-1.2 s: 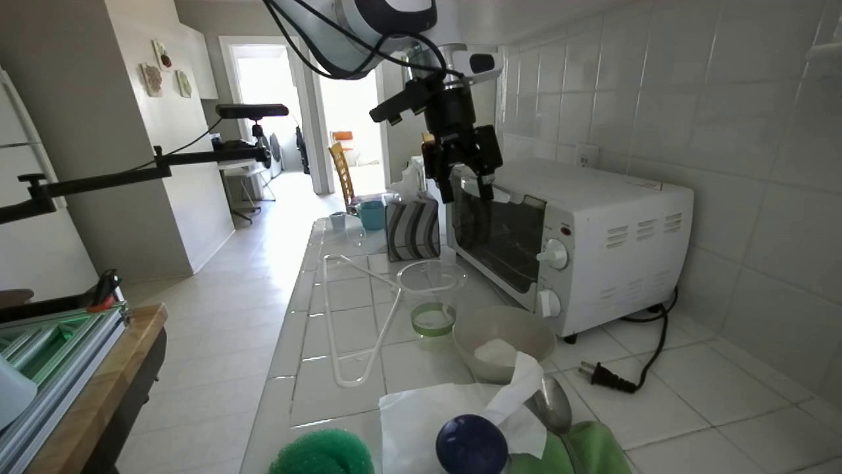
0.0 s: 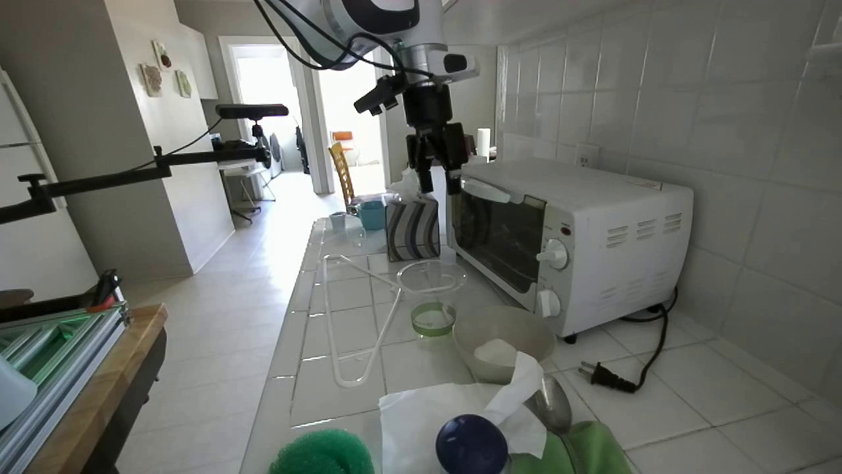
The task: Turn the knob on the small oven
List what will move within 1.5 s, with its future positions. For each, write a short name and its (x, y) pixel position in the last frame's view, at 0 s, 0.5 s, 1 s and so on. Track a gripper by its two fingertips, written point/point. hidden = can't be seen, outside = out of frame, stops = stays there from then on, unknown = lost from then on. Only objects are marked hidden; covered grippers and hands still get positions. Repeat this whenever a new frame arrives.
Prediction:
gripper: (456, 194)/(430, 193) (437, 187)/(416, 182) (412, 184)/(395, 179) (408, 184)/(393, 181)

